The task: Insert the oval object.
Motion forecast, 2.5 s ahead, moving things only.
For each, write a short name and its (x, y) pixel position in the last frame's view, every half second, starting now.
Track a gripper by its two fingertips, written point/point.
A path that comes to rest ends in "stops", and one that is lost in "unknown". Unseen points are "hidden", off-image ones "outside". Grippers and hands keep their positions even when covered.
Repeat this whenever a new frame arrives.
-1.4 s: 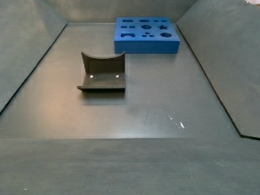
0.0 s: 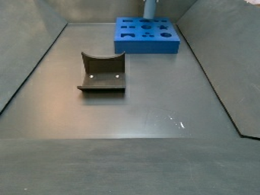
light blue oval peg: (150, 6) (144, 9) (144, 9) (148, 10) (145, 16) (143, 20)
robot gripper: (145, 1)/(158, 2) (138, 5)/(151, 6) (138, 5)/(151, 6) (142, 9)/(155, 10) (139, 15)/(152, 15) (137, 18)/(150, 19)

